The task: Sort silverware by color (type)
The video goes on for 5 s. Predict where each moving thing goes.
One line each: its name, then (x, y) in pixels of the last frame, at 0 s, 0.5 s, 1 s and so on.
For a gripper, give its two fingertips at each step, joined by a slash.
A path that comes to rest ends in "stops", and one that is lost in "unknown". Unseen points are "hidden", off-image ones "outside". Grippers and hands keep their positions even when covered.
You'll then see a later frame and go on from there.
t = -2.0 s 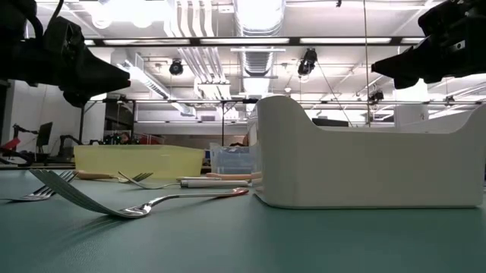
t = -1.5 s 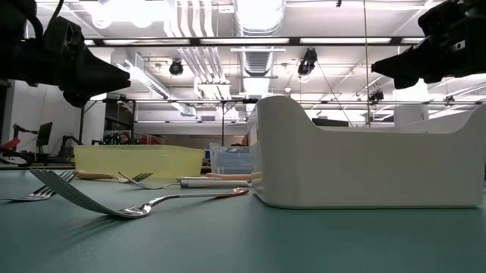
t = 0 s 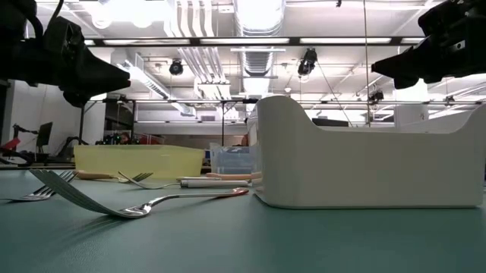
robot's left gripper: (130, 84)/(129, 78) (130, 85)/(129, 79) (131, 58)/(129, 45) (119, 36)/(121, 26) (135, 6)/outside (155, 9)/(160, 8) (156, 37)/(159, 40) (156, 34)/(160, 36) stops
robot's right gripper: (372, 83)/(370, 84) (372, 83)/(370, 84) (371, 79)/(369, 81) (348, 59)/(348, 62) (347, 62)/(347, 65) (329, 48)/(330, 51) (357, 81)/(360, 84) (383, 92)/(387, 95) (359, 107)/(363, 110) outside outside

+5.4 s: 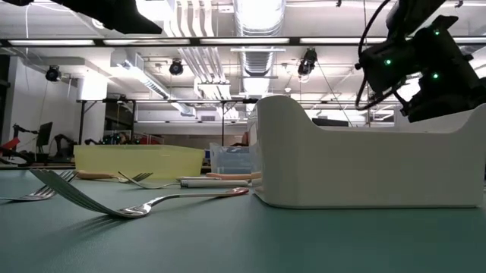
robot's left gripper: (157, 29)/(161, 31) (157, 29)/(161, 31) (157, 29)/(161, 31) (154, 30)/(159, 33) (141, 38)/(146, 42) stops
robot's right gripper: outside outside (484, 154)/(484, 153) outside (454, 159)/(458, 158) (451, 158)/(455, 158) (446, 161)/(456, 159) (450, 173)/(473, 168) (450, 182)/(473, 178) (448, 186)/(463, 183) (443, 186)/(450, 185)

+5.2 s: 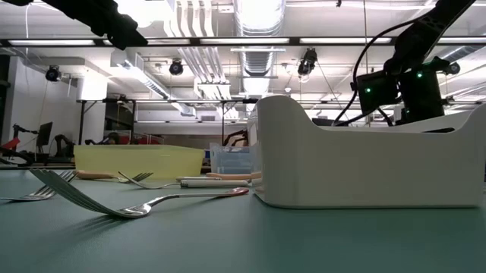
robot's right gripper: (435, 184)/(441, 183) (401, 177)/(406, 177) (382, 161)/(387, 162) (406, 159)/(415, 159) (437, 158)/(449, 156) (444, 168)/(462, 165) (440, 185)/(458, 183) (443, 190)/(451, 190) (444, 190)/(445, 190) (410, 163)/(411, 163) (365, 115)/(365, 115)

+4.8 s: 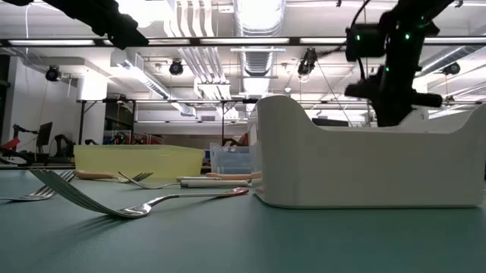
wooden-handled fork: hidden (339, 101) (254, 77) (221, 86) (188, 94) (174, 102) (172, 110) (171, 116) (170, 114) (166, 124) (164, 126)
robot's left gripper: (142, 38)/(147, 42) (142, 37)/(148, 41) (141, 32)/(146, 35) (131, 28)/(137, 30) (126, 27)/(132, 29) stops
robot's right gripper: (382, 136)/(383, 136) (328, 93)/(329, 93) (255, 55)/(255, 56) (204, 58)/(204, 59) (181, 70)/(182, 70) (170, 93)/(170, 94) (168, 100)/(168, 100) (166, 100)/(167, 101) (166, 96)/(166, 96) (162, 116)/(162, 116) (158, 114)/(158, 114)

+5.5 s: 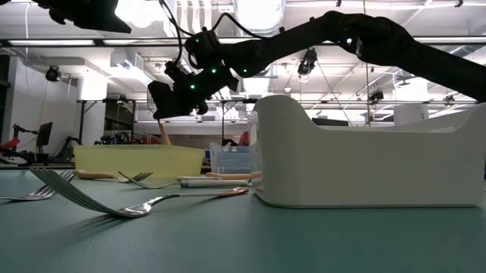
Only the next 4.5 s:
wooden-handled fork: (161, 125) (161, 126) (161, 126) (161, 126) (158, 129) (156, 134) (160, 144) hidden hidden hidden
robot's left gripper: (124, 31)/(130, 31) (124, 31)/(130, 31) (124, 31)/(130, 31) (124, 31)/(130, 31) (124, 31)/(130, 31) (124, 31)/(130, 31) (124, 31)/(130, 31) (124, 31)/(130, 31) (135, 31)/(140, 31) (166, 16)/(168, 15)
robot's right gripper: (157, 114)/(158, 114) (158, 116)/(158, 116) (158, 116)/(158, 116) (158, 116)/(158, 116) (157, 115)/(158, 115) (155, 114)/(160, 114) (154, 113)/(159, 113) (151, 111)/(157, 111) (178, 89)/(181, 90) (229, 54)/(229, 54)

